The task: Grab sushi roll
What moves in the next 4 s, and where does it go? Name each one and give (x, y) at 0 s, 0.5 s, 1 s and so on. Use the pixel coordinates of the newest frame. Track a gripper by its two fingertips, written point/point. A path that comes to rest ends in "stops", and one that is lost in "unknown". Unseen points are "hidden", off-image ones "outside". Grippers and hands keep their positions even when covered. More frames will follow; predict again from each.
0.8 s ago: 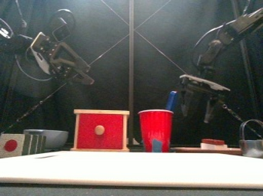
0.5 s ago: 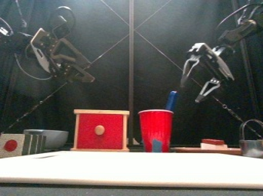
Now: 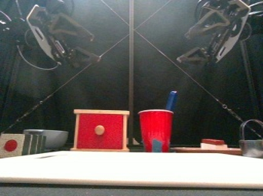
left gripper: (92, 39)/(99, 59) (87, 35)/(96, 57) (83, 29)/(94, 53) (86, 31)/(94, 55) (83, 56)/(80, 80) (63, 90)/(51, 110) (55, 112)/(37, 122) (48, 133)/(23, 134) (42, 151)/(12, 143)
right gripper: (186, 36)/(178, 60) (185, 26)/(174, 51) (183, 23)/(171, 49) (181, 28)/(170, 53) (182, 31)/(171, 55) (184, 38)/(173, 60) (186, 46)/(175, 67) (187, 55)/(177, 73) (189, 61)/(178, 79)

